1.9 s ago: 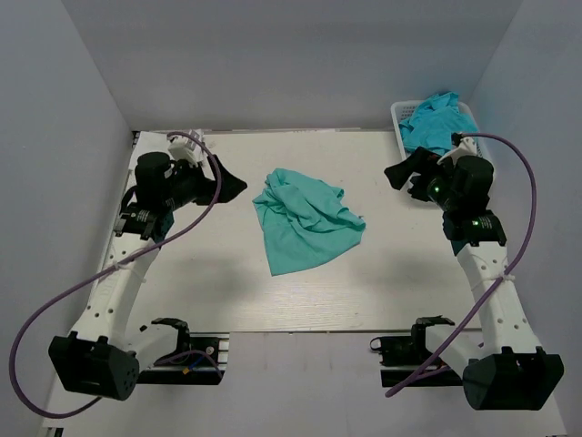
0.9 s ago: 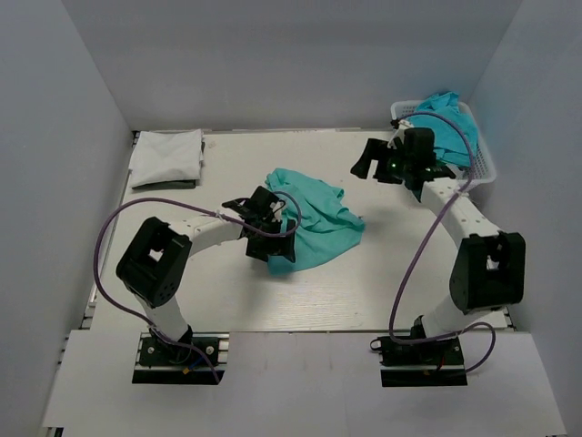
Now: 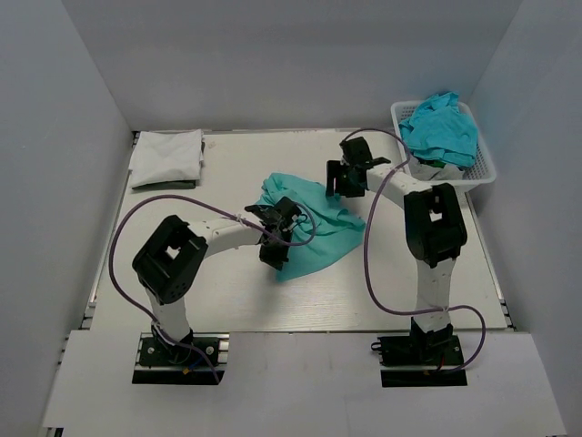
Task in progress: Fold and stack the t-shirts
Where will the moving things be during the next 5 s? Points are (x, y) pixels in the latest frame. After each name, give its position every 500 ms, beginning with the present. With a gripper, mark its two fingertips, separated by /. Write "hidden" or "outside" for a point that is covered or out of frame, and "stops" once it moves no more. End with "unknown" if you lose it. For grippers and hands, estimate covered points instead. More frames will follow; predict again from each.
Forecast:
teal t-shirt: (307, 226) (302, 221) (337, 178) (322, 181) (327, 203) (329, 224) (316, 207) (306, 133) (305, 122) (289, 171) (285, 201)
robot's left gripper: (279, 270)/(279, 270) (267, 263)/(267, 263) (239, 197)/(239, 197) (191, 167)/(191, 167) (173, 154)/(173, 154) (230, 184)/(230, 184) (224, 172)/(224, 172) (203, 107)/(203, 107) (156, 86)/(156, 86) (133, 86)/(133, 86) (191, 170)/(203, 163)
robot's right gripper: (327, 194)/(346, 195) (334, 190)/(334, 190) (369, 136)/(369, 136) (440, 133)/(440, 133) (461, 135)/(461, 135) (392, 159)/(392, 159) (368, 143)/(368, 143) (395, 77)/(395, 77) (438, 64)/(438, 64) (439, 104)/(439, 104) (355, 175)/(371, 178)

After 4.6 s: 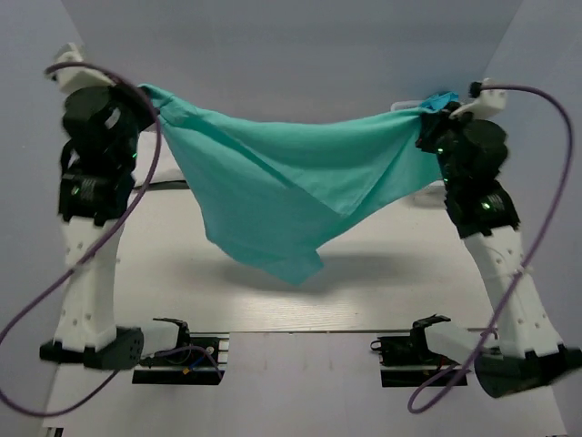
teal t-shirt: (286, 180) (284, 205) (282, 229) (282, 235) (282, 243) (282, 251) (283, 253) (283, 253) (284, 253) (291, 248) (304, 247)
robot's left gripper: (146, 89)/(146, 89) (188, 171)/(207, 161) (200, 171)/(226, 160) (229, 221)/(253, 211) (234, 196)/(258, 188) (218, 213)/(245, 204) (221, 252)/(247, 240) (220, 265)/(245, 251) (220, 265)/(245, 252) (219, 267)/(245, 253) (214, 274)/(240, 262)
robot's right gripper: (424, 114)/(424, 114) (350, 172)/(370, 176) (347, 171)/(372, 175) (342, 205)/(365, 210) (350, 243)/(374, 249) (343, 283)/(369, 282) (309, 273)/(331, 259) (315, 270)/(316, 269) (322, 248)/(322, 248) (365, 199)/(365, 199) (395, 171)/(395, 171)

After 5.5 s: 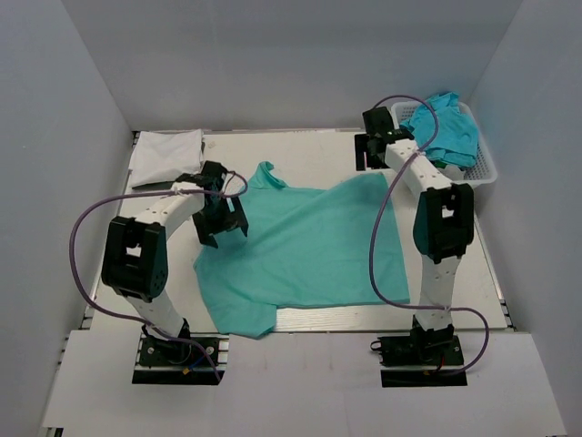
teal t-shirt: (299, 249) (299, 249) (299, 243) (299, 221) (297, 209) stops
robot's left gripper: (219, 246)/(245, 235) (250, 187)/(274, 178) (250, 175)/(272, 164) (243, 156)/(261, 142) (241, 141)/(261, 128) (211, 222)/(238, 209) (217, 297)/(240, 282) (231, 294)/(240, 287) (227, 289)/(239, 280) (236, 283)/(236, 283) (236, 276)/(236, 276)
robot's right gripper: (367, 168)/(393, 166) (352, 201)/(378, 202) (358, 218)/(383, 222) (353, 194)/(377, 197) (347, 176)/(371, 176) (363, 215)/(390, 222) (377, 243)/(402, 258) (378, 247)/(401, 263) (379, 248)/(403, 263) (380, 253)/(404, 268) (381, 255)/(403, 269)

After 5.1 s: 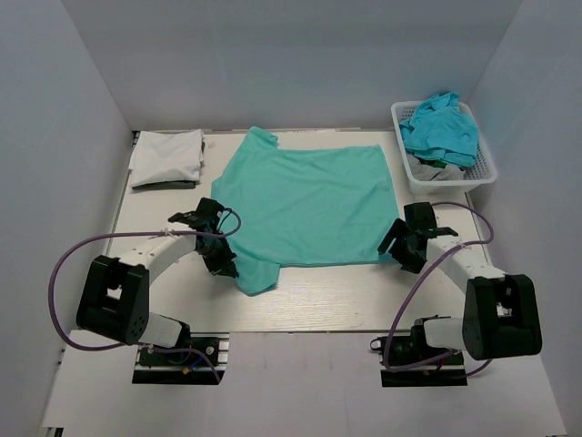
teal t-shirt: (297, 208) (299, 206) (301, 200) (303, 191) (305, 184) (305, 183) (305, 185) (307, 189) (303, 217) (301, 229) (301, 229)
robot's left gripper: (237, 275)/(237, 275) (240, 268)/(240, 268) (249, 229)/(249, 229) (247, 199)/(247, 199) (250, 188)/(250, 188) (229, 183)/(247, 165) (237, 213)/(256, 195) (236, 218)/(253, 199) (222, 260)/(242, 240) (222, 259)/(245, 242) (213, 259)/(233, 236)
robot's right gripper: (381, 253)/(402, 266) (391, 256)/(391, 256) (390, 229)/(390, 229) (387, 202)/(387, 202) (391, 190)/(391, 190) (370, 172)/(393, 182) (350, 195)/(373, 202) (365, 194)/(387, 205) (362, 234)/(386, 244) (325, 236)/(349, 228) (265, 259)/(275, 232)

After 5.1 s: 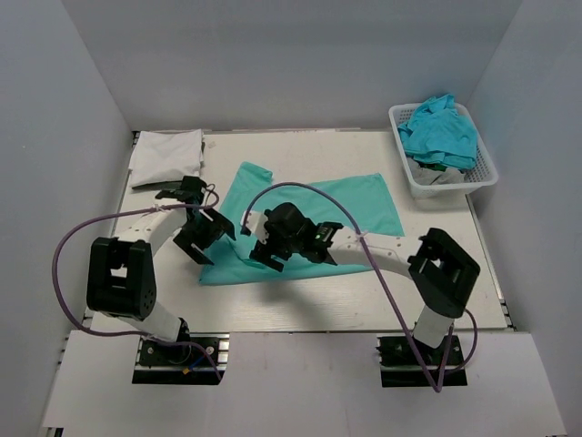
robot's left gripper: (213, 262)/(233, 240) (216, 269)/(235, 247) (215, 260)/(233, 237) (209, 253)/(227, 229) (208, 261)/(226, 238) (209, 267)/(227, 244) (209, 271)/(228, 248) (206, 260)/(226, 238) (233, 232)/(258, 220) (242, 226)/(266, 213) (239, 179)/(263, 166)
robot's right gripper: (264, 259)/(273, 233) (258, 256)/(262, 241) (256, 238)/(256, 238) (263, 234)/(275, 221) (265, 237)/(282, 217) (261, 239)/(277, 218) (245, 211)/(266, 196) (273, 208)/(298, 200) (338, 220)/(365, 222) (353, 238)/(378, 246) (356, 204)/(381, 210)

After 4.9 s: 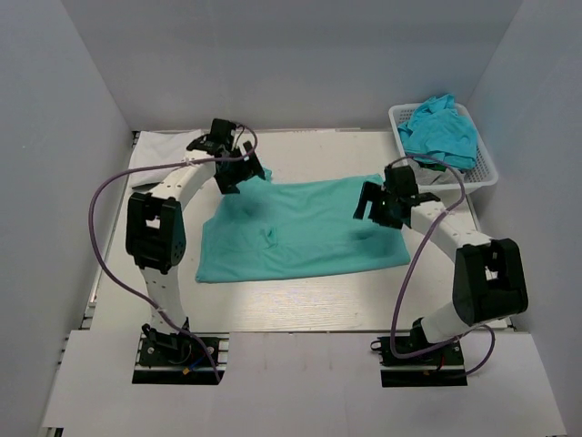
teal t-shirt: (298, 229) (298, 229) (298, 229) (298, 229) (298, 229) (299, 228) (301, 228) (305, 236) (306, 243) (304, 246) (303, 247)
robot's left gripper: (240, 191)/(263, 178) (232, 168)/(255, 158) (234, 165)/(256, 160) (249, 162)/(249, 162) (252, 163)/(252, 163) (254, 165)/(254, 165) (248, 165)/(248, 165) (240, 196)/(240, 196) (244, 237)/(244, 237) (226, 273)/(250, 261) (230, 239)/(255, 227)
robot's right gripper: (355, 216)/(380, 223) (360, 159)/(385, 166) (359, 160)/(384, 166) (360, 163)/(384, 169) (363, 169)/(387, 176) (371, 174)/(376, 176) (374, 176)/(374, 176) (380, 177)/(380, 177) (381, 190)/(381, 190) (385, 218)/(397, 222) (367, 210)/(393, 216)

